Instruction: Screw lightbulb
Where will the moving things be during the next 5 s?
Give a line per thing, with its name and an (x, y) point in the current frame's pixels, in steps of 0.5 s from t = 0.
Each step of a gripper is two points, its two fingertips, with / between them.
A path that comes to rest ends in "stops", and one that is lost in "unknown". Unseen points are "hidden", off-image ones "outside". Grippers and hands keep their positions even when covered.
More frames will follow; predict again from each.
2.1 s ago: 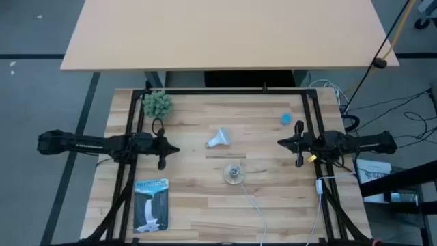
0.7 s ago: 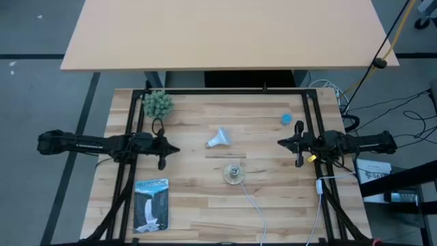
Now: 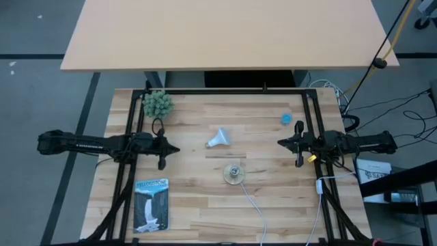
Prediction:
robot's left gripper: (180, 151)/(180, 151) (180, 151)/(180, 151) (180, 151)/(180, 151) (180, 151)/(180, 151) (180, 151)/(180, 151) (180, 151)/(180, 151) (183, 145)/(183, 145) (189, 140)/(189, 140) (203, 139)/(203, 139) (212, 138)/(212, 138) (213, 140)/(213, 140)

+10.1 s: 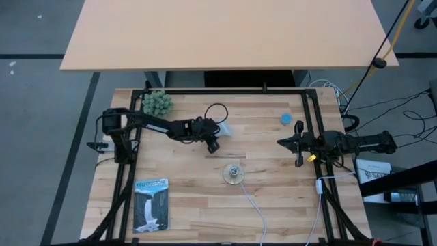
white light bulb: (221, 131) (233, 128) (236, 142) (238, 152) (240, 154) (242, 156) (240, 158) (240, 159) (241, 163) (236, 165) (236, 165)
robot's left gripper: (215, 133)/(218, 138) (228, 133)/(230, 139) (231, 145)/(232, 152) (237, 157)/(238, 163) (238, 157)/(239, 164) (237, 158)/(238, 165) (236, 159)/(237, 166) (238, 161)/(239, 168) (239, 163)/(240, 170) stops
robot's right gripper: (277, 142)/(277, 142) (277, 145)/(277, 144) (272, 145)/(272, 145) (266, 163)/(266, 163) (249, 161)/(249, 161) (247, 162)/(247, 157) (246, 162)/(246, 156) (247, 167)/(247, 161) (248, 170)/(247, 164) stops

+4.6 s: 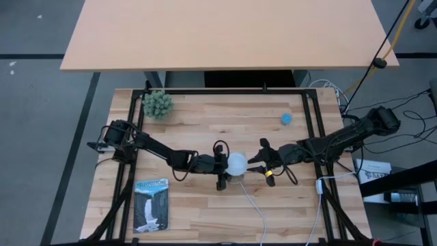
robot's right gripper: (247, 169)/(246, 163) (248, 171)/(248, 165) (250, 172)/(249, 166) (250, 171)/(249, 165) (249, 170)/(249, 164) (250, 173)/(249, 167) (253, 175)/(252, 169) (251, 156)/(252, 151) (249, 152)/(248, 146) (247, 160)/(246, 156) (248, 165)/(246, 161)

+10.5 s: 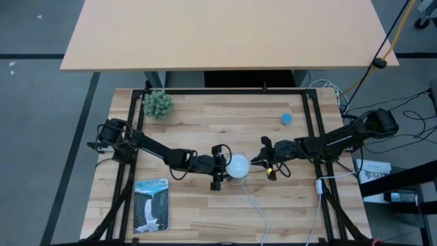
white light bulb: (238, 166) (237, 166) (235, 156) (232, 137) (231, 128) (234, 128) (239, 129) (244, 130) (240, 132) (231, 137) (224, 140)
robot's left gripper: (233, 165)/(233, 175) (217, 161)/(219, 169) (220, 170)/(220, 170) (217, 158)/(218, 158) (217, 147)/(218, 148) (222, 136)/(227, 142) (230, 126)/(238, 132) (238, 130)/(245, 136) (240, 130)/(244, 135) (226, 129)/(230, 134) (228, 151)/(229, 157)
robot's right gripper: (251, 164)/(251, 163) (256, 164)/(256, 164) (262, 155)/(262, 155) (260, 148)/(260, 148) (259, 143)/(259, 143) (261, 145)/(261, 143) (262, 145)/(263, 144) (263, 146)/(263, 144) (263, 146)/(264, 145) (263, 152)/(263, 151) (258, 151)/(259, 149)

